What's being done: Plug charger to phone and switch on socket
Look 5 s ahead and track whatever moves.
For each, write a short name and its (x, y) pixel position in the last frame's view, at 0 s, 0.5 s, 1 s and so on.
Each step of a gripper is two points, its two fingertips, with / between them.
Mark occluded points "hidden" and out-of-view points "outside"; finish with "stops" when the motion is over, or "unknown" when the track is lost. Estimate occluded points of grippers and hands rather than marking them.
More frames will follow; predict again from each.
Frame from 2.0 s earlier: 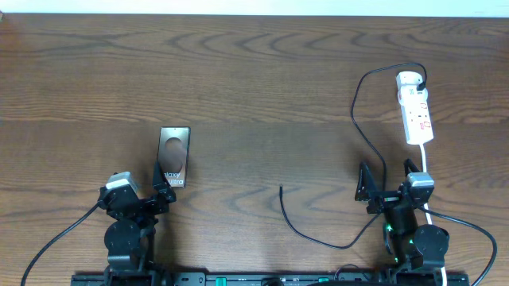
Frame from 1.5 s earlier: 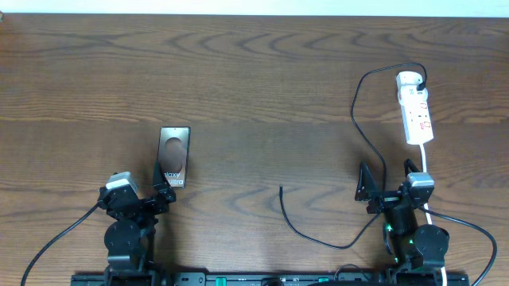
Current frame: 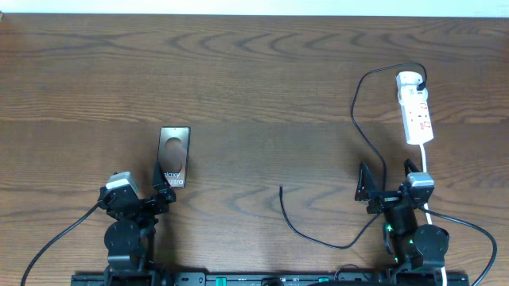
robot's left gripper: (122, 174)/(158, 164) (122, 174)/(158, 164) (121, 174)/(157, 164) (126, 173)/(163, 166) (121, 133)/(162, 130) (130, 116)/(169, 113) (130, 120)/(172, 114) (144, 138)/(183, 134) (150, 151)/(187, 147) (153, 156)/(189, 153) (155, 154)/(190, 152)

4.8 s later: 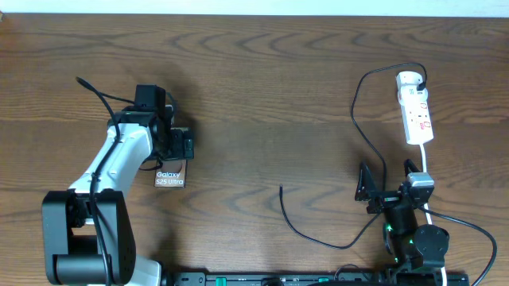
robot's left gripper: (152, 154)/(188, 151) (156, 152)/(192, 151) (154, 150)/(190, 149) (156, 152)/(191, 152) (157, 153)/(192, 153) (159, 153)/(193, 153) (160, 153)/(194, 153) (160, 153)/(194, 153) stops

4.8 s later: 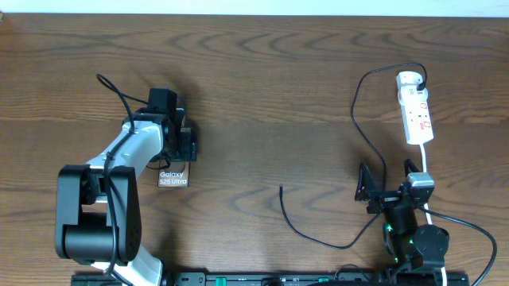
Galaxy smartphone: (175, 156) (175, 156) (175, 156) (175, 156) (175, 156) (175, 154) (171, 142) (189, 137) (206, 131) (217, 129) (220, 128)
robot's left gripper: (164, 154)/(191, 154) (165, 154)/(190, 154) (165, 154)/(190, 154) (165, 154)/(190, 154) (165, 154)/(190, 154) (165, 153)/(190, 153) (158, 137)/(185, 137) (174, 133)/(200, 126) (204, 138)/(215, 115) (218, 140)/(215, 107) (222, 141)/(217, 107)

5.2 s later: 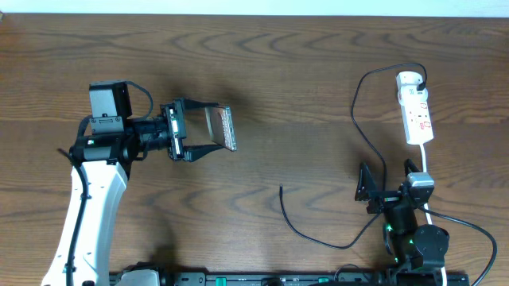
Galaxy smartphone: (220, 127) (200, 149) (183, 167) (183, 167) (183, 167) (183, 167) (182, 169) (184, 170) (188, 170) (192, 170) (196, 170)
robot's left gripper: (220, 139)/(216, 106) (197, 163)/(199, 133) (175, 179)/(180, 150) (174, 179)/(180, 150) (174, 179)/(180, 150) (173, 180)/(179, 151) (170, 183)/(176, 153) (173, 182)/(179, 153) (178, 182)/(184, 152) (187, 183)/(193, 153) (191, 183)/(195, 153)
robot's right gripper: (363, 163)/(404, 161) (363, 163)/(404, 161) (363, 163)/(404, 161) (364, 160)/(405, 158) (345, 139)/(378, 130) (304, 114)/(305, 110) (254, 148)/(255, 143) (231, 161)/(236, 156) (219, 169)/(227, 163) (205, 177)/(215, 171) (198, 172)/(211, 168)

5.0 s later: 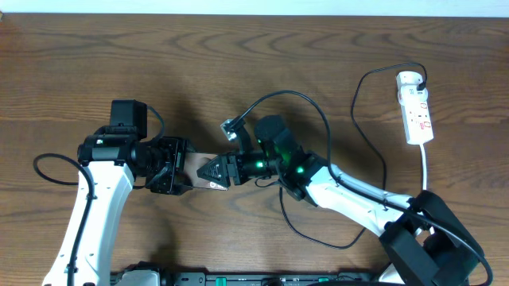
Galaxy smartphone: (196, 170) (199, 169) (201, 168) (200, 168) (199, 168) (199, 169) (201, 179) (206, 176) (224, 141) (225, 109) (219, 92)
robot's left gripper: (191, 183)/(195, 153) (194, 182)/(197, 152) (196, 181)/(199, 151) (196, 181)/(199, 150) (196, 181)/(199, 151) (196, 181)/(199, 151) (198, 166)/(198, 161) (198, 183)/(203, 145) (200, 172)/(205, 134) (197, 121)/(202, 89) (196, 82)/(201, 57)
robot's right gripper: (198, 172)/(211, 168) (195, 167)/(207, 163) (195, 165)/(206, 161) (196, 164)/(205, 161) (199, 162)/(204, 161) (200, 162)/(203, 161) (202, 168)/(202, 168) (206, 167)/(206, 167) (233, 125)/(233, 126) (236, 97)/(236, 98) (232, 84)/(232, 84)

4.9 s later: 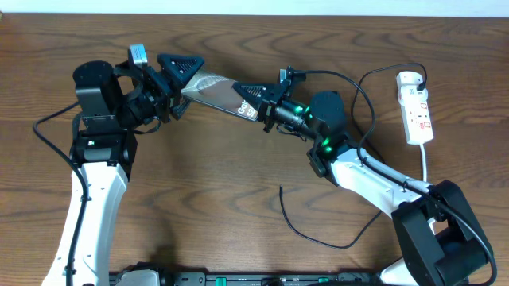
Galaxy smartphone: (220, 93) (214, 87) (211, 81) (210, 80) (209, 79) (208, 79) (206, 77) stops
robot's left gripper: (196, 84)/(201, 59) (205, 80)/(209, 55) (209, 76)/(213, 48) (208, 67)/(210, 45) (209, 65)/(213, 50) (210, 62)/(213, 55) (212, 61)/(214, 56) stops
robot's right gripper: (234, 86)/(234, 86) (226, 81)/(226, 82) (226, 76)/(225, 77) (224, 76)/(224, 77) (223, 77)/(223, 78) (223, 77)/(223, 77) (223, 76)/(223, 76) (223, 75)/(223, 76) (223, 75)/(223, 76) (220, 77)/(219, 79) (211, 82)/(207, 95)

